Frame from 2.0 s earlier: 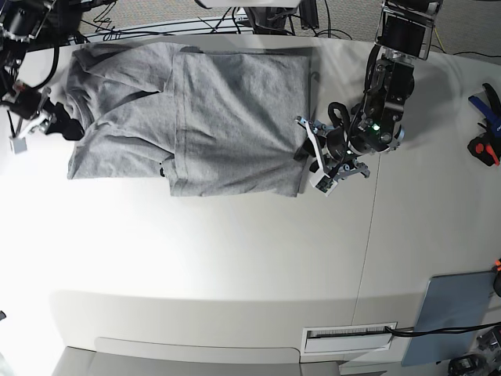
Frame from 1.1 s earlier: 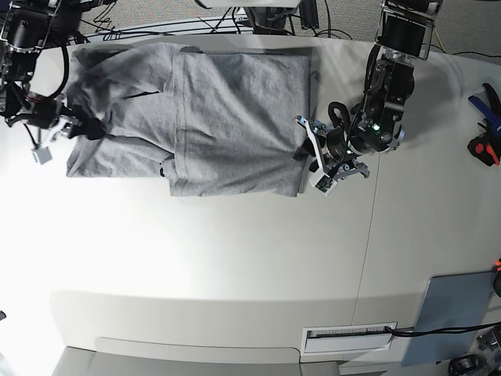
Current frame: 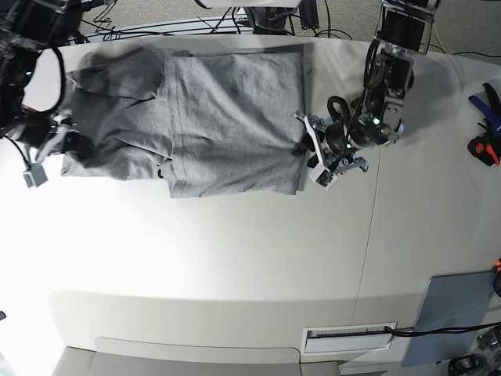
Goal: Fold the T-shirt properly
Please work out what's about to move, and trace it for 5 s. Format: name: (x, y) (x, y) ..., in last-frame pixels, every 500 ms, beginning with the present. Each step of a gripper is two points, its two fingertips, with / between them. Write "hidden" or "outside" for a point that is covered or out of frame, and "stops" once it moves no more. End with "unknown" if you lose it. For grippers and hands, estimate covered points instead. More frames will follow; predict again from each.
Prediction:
grey T-shirt with black lettering: (195, 121) (223, 124) (244, 125) (245, 125) (246, 125) (247, 125) (247, 125) (247, 125) (247, 126) (262, 120) (263, 117)
robot's left gripper: (308, 164)/(295, 155) (287, 152)/(274, 142) (286, 152)/(273, 142) (286, 151)/(273, 141) (289, 151)/(276, 142) (287, 151)/(274, 141) (314, 170)/(300, 162) (340, 182)/(326, 175) (371, 174)/(357, 169) (381, 163)/(367, 158) (381, 163)/(367, 158)
robot's right gripper: (93, 145)/(92, 146) (189, 156)/(187, 157) (284, 164)/(282, 165) (303, 151)/(294, 156) (317, 141)/(303, 153) (236, 180)/(217, 187) (200, 176)/(181, 182) (225, 160)/(208, 167) (267, 151)/(266, 152) (332, 81)/(331, 82) (337, 72)/(329, 86)

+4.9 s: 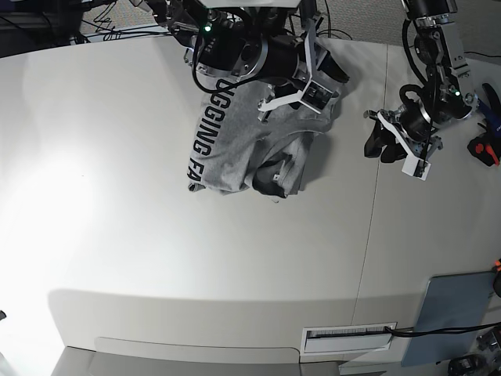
grey T-shirt with black lettering: (263, 117) (263, 116) (263, 116) (263, 116) (264, 117) (276, 129) (281, 134) (281, 134) (279, 133) (269, 138) (254, 146)
robot's left gripper: (381, 163)/(367, 158) (370, 173)/(359, 169) (311, 201)/(294, 189) (296, 199)/(281, 188) (287, 191)/(284, 189) (324, 212)/(323, 212) (326, 210)/(316, 206) (320, 139)/(319, 138) (317, 74)/(316, 73) (331, 130)/(330, 129) (295, 168)/(295, 167)
robot's right gripper: (341, 68)/(333, 81) (263, 142)/(250, 151) (148, 144)/(135, 148) (139, 138)/(126, 141) (139, 138)/(126, 142) (140, 140)/(126, 144) (150, 159)/(138, 162) (195, 188)/(194, 188) (240, 189)/(239, 189) (190, 171)/(189, 171) (185, 130)/(184, 131)

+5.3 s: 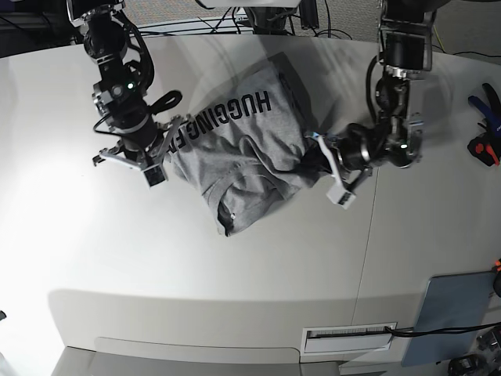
grey T-shirt with black lettering: (247, 150) (250, 145) (254, 139) stops
robot's left gripper: (302, 168)/(301, 168) (332, 136)/(331, 136) (324, 140)/(323, 139) (337, 164)/(336, 164) (319, 145)/(318, 144) (335, 103)/(334, 103) (366, 104)/(365, 104) (373, 21)/(372, 20) outside outside (329, 9)/(329, 8)
robot's right gripper: (161, 159)/(161, 159) (164, 174)/(164, 174) (185, 136)/(184, 136) (165, 123)/(164, 123) (140, 135)/(140, 135) (119, 131)/(119, 132) (88, 89)/(87, 89) (92, 25)/(91, 25) outside outside outside

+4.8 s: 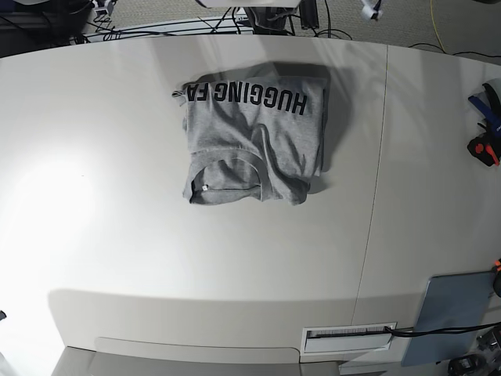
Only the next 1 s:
robot's left gripper: outside (324, 12)/(324, 12) (302, 6)/(302, 6)

